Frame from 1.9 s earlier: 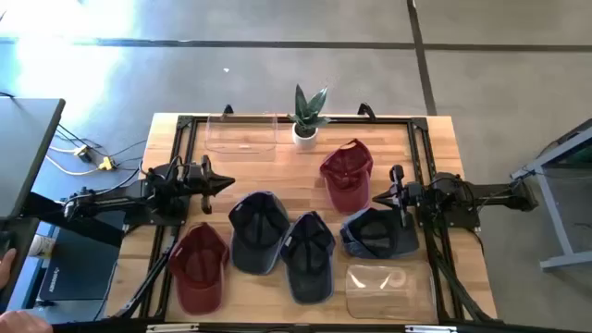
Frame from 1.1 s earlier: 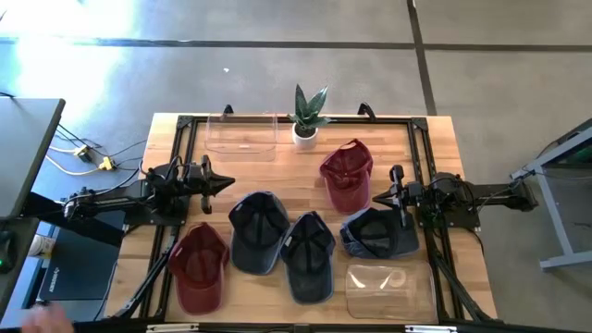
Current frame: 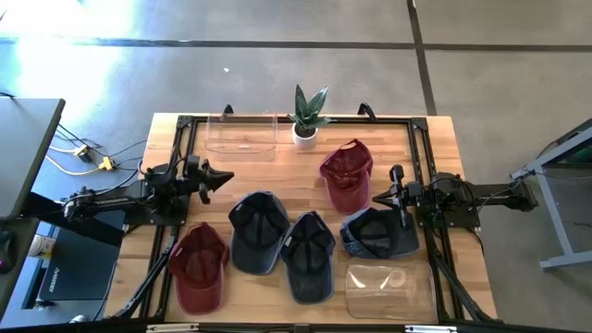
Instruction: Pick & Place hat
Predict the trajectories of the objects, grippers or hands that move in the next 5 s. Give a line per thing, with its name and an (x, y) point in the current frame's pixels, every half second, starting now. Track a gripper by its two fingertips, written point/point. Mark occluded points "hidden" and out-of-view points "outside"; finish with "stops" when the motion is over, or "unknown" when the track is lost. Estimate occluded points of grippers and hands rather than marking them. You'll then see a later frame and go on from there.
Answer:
blue denim baseball cap: (258, 232) (258, 232) (258, 232) (258, 232) (258, 232) (258, 232) (268, 184) (267, 157) (269, 143) (271, 140) (271, 135)
robot's left gripper: (235, 175)/(235, 175) (241, 176)/(241, 176) (251, 191)/(259, 193) (254, 182)/(256, 189) (259, 182)/(262, 194) (265, 188)/(265, 190) (270, 158)/(270, 159) (264, 118)/(265, 118) (265, 113)/(265, 113) (268, 108)/(268, 108) (266, 94)/(266, 94)
robot's right gripper: (372, 200)/(372, 199) (372, 200)/(372, 199) (372, 200)/(372, 199) (372, 200)/(372, 199) (372, 200)/(372, 199) (372, 200)/(372, 199) (372, 200)/(372, 199) (384, 155)/(384, 155) (379, 161)/(380, 161) (389, 157)/(389, 156) (336, 176)/(337, 166)

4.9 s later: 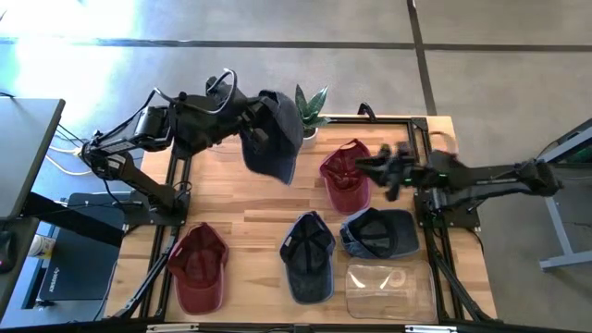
blue denim baseball cap: (272, 136) (266, 131) (262, 131) (263, 136) (276, 155) (277, 155) (279, 153) (283, 156) (284, 152) stops
robot's left gripper: (268, 97)/(268, 97) (265, 90)/(265, 90) (263, 92)/(263, 92) (249, 94)/(250, 94) (262, 124)/(264, 131) (235, 120)/(241, 129) (254, 118)/(259, 122) (284, 150)/(284, 150) (258, 130)/(258, 131) (270, 146)/(269, 158) (259, 124)/(263, 140)
robot's right gripper: (351, 169)/(350, 163) (291, 176)/(299, 161) (269, 177)/(278, 166) (274, 173)/(275, 173) (295, 179)/(295, 179) (298, 180)/(298, 180) (301, 174)/(301, 174) (302, 180)/(302, 179) (300, 175)/(301, 175) (307, 170)/(307, 170) (305, 174)/(306, 174)

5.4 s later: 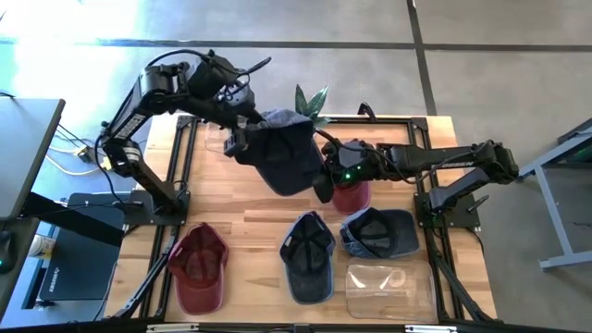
blue denim baseball cap: (280, 151) (280, 153) (281, 162) (280, 160) (276, 161) (275, 163) (276, 165) (271, 166) (267, 167) (267, 164) (273, 167)
robot's left gripper: (260, 118)/(262, 137) (244, 109)/(245, 128) (284, 134)/(285, 136) (280, 135)/(280, 136) (242, 128)/(243, 129) (260, 142)/(261, 143) (243, 107)/(249, 117) (264, 121)/(271, 137) (248, 109)/(253, 124) (223, 114)/(228, 127) (275, 166)/(269, 181)
robot's right gripper: (305, 175)/(306, 175) (305, 175)/(305, 174) (300, 182)/(300, 182) (302, 181)/(302, 181) (297, 182)/(297, 182) (296, 180)/(296, 179) (297, 180)/(297, 179) (296, 184)/(296, 184) (296, 180)/(296, 180) (294, 176)/(294, 176) (294, 174)/(294, 173)

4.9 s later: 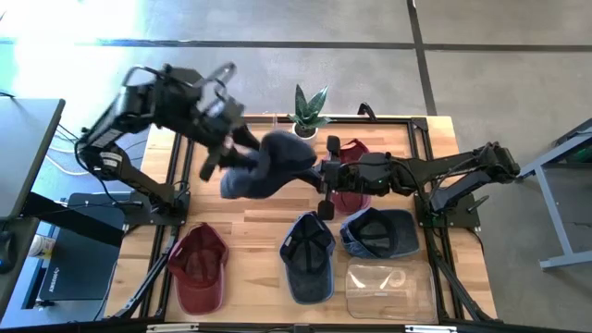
robot's left gripper: (268, 157)/(263, 171) (253, 125)/(257, 142) (258, 147)/(258, 165) (262, 157)/(262, 160) (249, 141)/(249, 141) (240, 133)/(240, 133) (249, 122)/(249, 122) (252, 120)/(252, 120) (259, 136)/(259, 136) (264, 147)/(264, 147) (268, 152)/(268, 153)
robot's right gripper: (294, 174)/(294, 174) (295, 172)/(295, 171) (294, 170)/(295, 169) (294, 170)/(295, 168) (298, 172)/(299, 171) (298, 183)/(298, 182) (298, 190)/(298, 189) (302, 189)/(302, 188) (316, 191)/(319, 181) (315, 159)/(315, 145) (292, 176)/(293, 157)

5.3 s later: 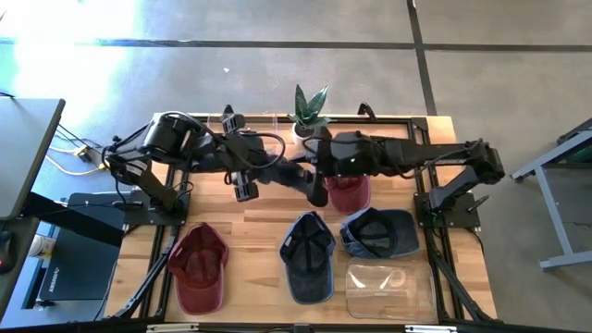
blue denim baseball cap: (280, 173) (279, 185) (282, 187) (288, 191) (301, 188) (291, 168) (298, 168) (301, 175) (304, 174) (294, 188) (288, 190)
robot's left gripper: (269, 159)/(270, 159) (265, 168)/(265, 168) (270, 170)/(270, 170) (272, 174)/(272, 174) (264, 162)/(268, 177) (268, 155)/(278, 168) (269, 148)/(279, 160) (273, 152)/(273, 152) (279, 159)/(279, 159) stops
robot's right gripper: (290, 171)/(291, 162) (305, 157)/(306, 156) (296, 182)/(295, 163) (290, 177)/(290, 176) (302, 172)/(302, 172) (301, 156)/(301, 156) (304, 152)/(304, 152) (310, 168)/(310, 168) (313, 165)/(314, 161) (311, 174)/(312, 152) (291, 193)/(292, 171)

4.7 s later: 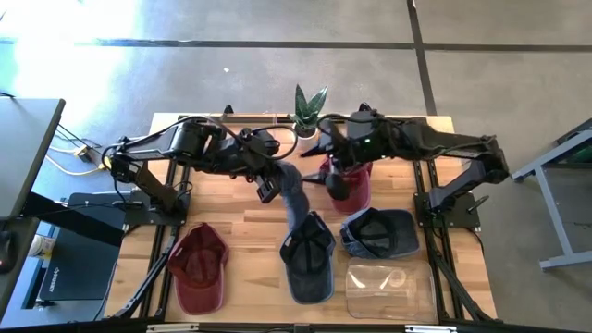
blue denim baseball cap: (290, 193) (286, 188) (291, 188) (280, 203) (269, 218) (264, 222) (271, 211) (277, 199) (281, 192) (282, 192) (288, 204)
robot's left gripper: (282, 165)/(282, 165) (281, 161)/(281, 161) (275, 175)/(276, 175) (243, 207)/(245, 216) (232, 210)/(235, 219) (233, 204)/(235, 213) (233, 203)/(236, 212) (232, 205)/(236, 214) (250, 216)/(257, 218) (256, 196)/(264, 197) (268, 208)/(269, 209)
robot's right gripper: (301, 182)/(300, 161) (286, 191)/(291, 170) (287, 173)/(288, 171) (267, 198)/(267, 197) (263, 204)/(263, 204) (259, 201)/(260, 201) (272, 183)/(272, 180) (297, 170)/(300, 160) (327, 184)/(328, 175) (340, 183)/(341, 174) (311, 203)/(313, 194)

